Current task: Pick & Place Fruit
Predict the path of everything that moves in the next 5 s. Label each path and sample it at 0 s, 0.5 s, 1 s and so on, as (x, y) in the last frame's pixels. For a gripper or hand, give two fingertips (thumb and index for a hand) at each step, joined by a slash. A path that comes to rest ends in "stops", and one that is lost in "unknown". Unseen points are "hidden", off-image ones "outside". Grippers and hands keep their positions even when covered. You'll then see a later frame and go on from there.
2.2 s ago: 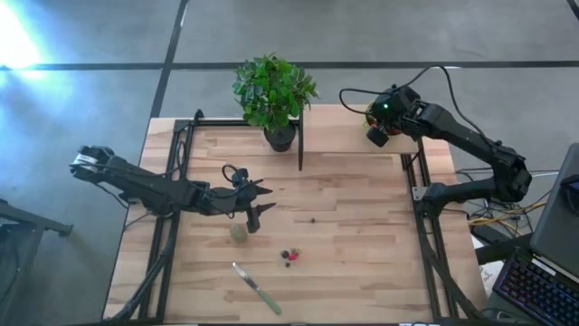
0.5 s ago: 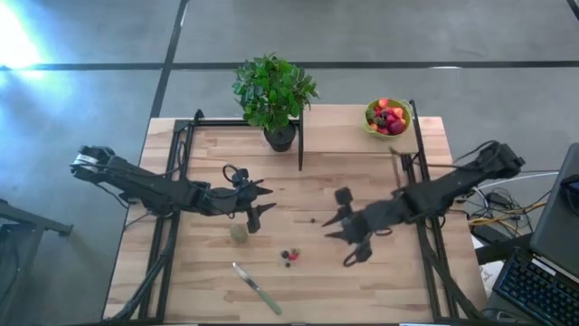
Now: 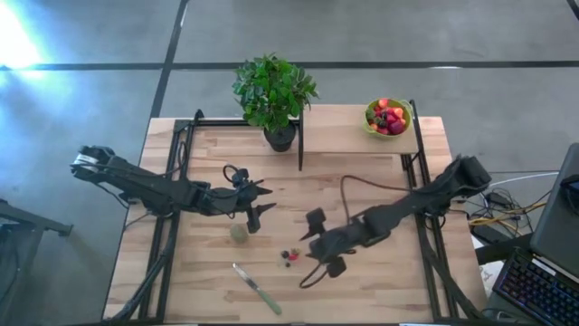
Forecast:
robot's right gripper: (307, 254)/(302, 240) (300, 263)/(292, 246) (295, 268)/(288, 250) (297, 263)/(293, 253) (301, 258)/(298, 251) (311, 239)/(308, 231) (339, 187)/(339, 178) (374, 134)/(378, 127) (385, 129)/(389, 122) (389, 130)/(394, 122) (393, 128)/(402, 116)

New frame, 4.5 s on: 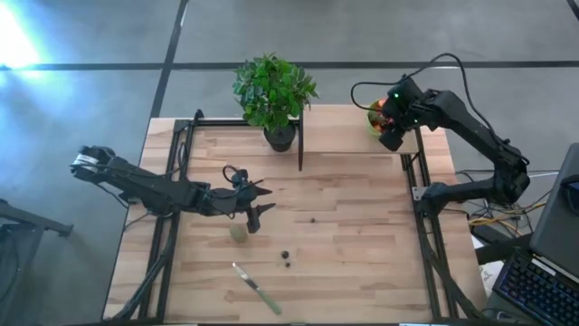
robot's right gripper: (389, 130)/(394, 122) (393, 128)/(402, 116) (380, 138)/(383, 127) (368, 166)/(366, 154) (344, 196)/(340, 185) (327, 215)/(325, 206) (320, 223)/(318, 216) (313, 227)/(311, 220) (315, 227)/(314, 221) (314, 226)/(313, 217) (313, 228)/(311, 217)

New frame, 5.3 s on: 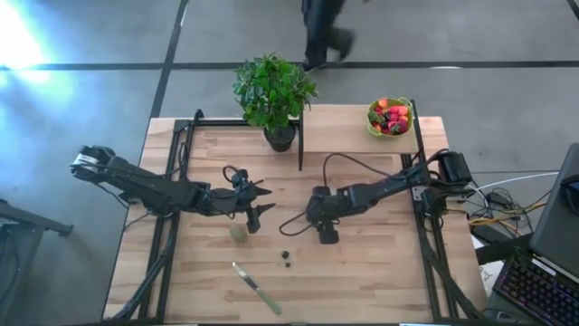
human hand: outside (266, 38)/(271, 44) (202, 62)/(207, 70) (182, 89)/(188, 95) (163, 107)/(169, 111) outside outside outside outside outside outside
robot's right gripper: (312, 226)/(311, 216) (312, 225)/(311, 214) (312, 225)/(311, 217) (313, 222)/(312, 220) (317, 215)/(317, 213) (337, 168)/(337, 167) (364, 131)/(365, 130) (381, 117)/(382, 116) (385, 116)/(387, 115) (382, 116)/(390, 110) (358, 124)/(363, 116)

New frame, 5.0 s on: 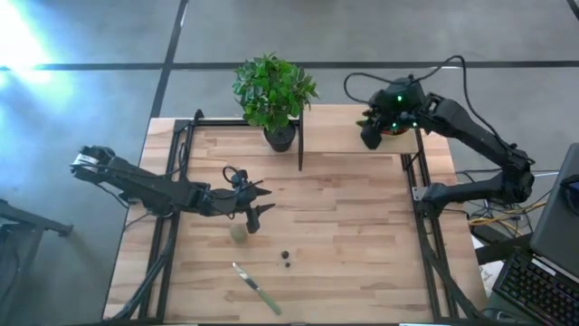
dark blackberry: (285, 254) (285, 254) (285, 254) (285, 254) (285, 254) (285, 254) (285, 254) (285, 254) (286, 251) (290, 240) (303, 227)
robot's left gripper: (271, 191)/(275, 202) (271, 191)/(275, 202) (271, 191)/(275, 202) (275, 202)/(276, 215) (284, 232)/(285, 245) (278, 251)/(283, 262) (277, 252)/(282, 262) (279, 251)/(284, 260) (281, 251)/(282, 252) (282, 244)/(282, 245) (299, 227)/(299, 227)
robot's right gripper: (358, 124)/(363, 116) (345, 147)/(346, 142) (342, 184)/(342, 182) (342, 213)/(342, 213) (341, 214)/(341, 214) (341, 214)/(341, 214) (341, 214)/(341, 214) (341, 214)/(341, 214) (341, 214)/(341, 214) (332, 223)/(332, 223) (328, 234)/(327, 230)

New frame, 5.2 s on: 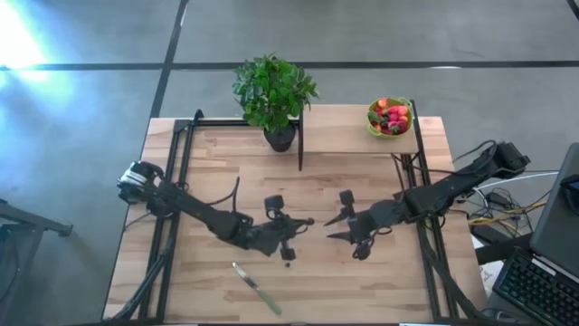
dark blackberry: (310, 221) (322, 217) (325, 213) (326, 212) (331, 200) (344, 169) hidden hidden hidden hidden hidden
robot's left gripper: (304, 220)/(304, 220) (315, 214)/(315, 214) (319, 207)/(319, 207) (319, 207)/(319, 207) (319, 207)/(320, 209) (308, 195)/(312, 209) (303, 192)/(308, 206) stops
robot's right gripper: (327, 236)/(324, 227) (324, 229)/(322, 211) (322, 221)/(321, 206) (322, 216)/(322, 208) (322, 216)/(322, 208) (333, 189)/(335, 182) (367, 124)/(371, 119) (381, 114)/(386, 110) (377, 114)/(382, 110) (377, 116)/(385, 110) (370, 118)/(379, 109)

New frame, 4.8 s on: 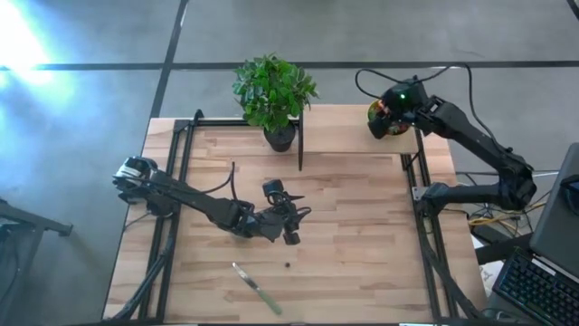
robot's left gripper: (302, 194)/(307, 207) (303, 209)/(305, 224) (289, 233)/(289, 247) (279, 250)/(280, 264) (282, 262)/(282, 269) (286, 265)/(286, 267) (296, 260)/(296, 262) (282, 250)/(282, 252) (276, 232)/(277, 238) (269, 209)/(273, 221) (258, 195)/(264, 208)
robot's right gripper: (376, 114)/(385, 106) (366, 137)/(371, 128) (349, 174)/(351, 166) (340, 192)/(340, 186) (340, 190)/(340, 188) (340, 191)/(340, 188) (340, 192)/(340, 187) (338, 198)/(338, 193) (323, 222)/(323, 221) (315, 248)/(313, 244) (304, 258)/(302, 249)

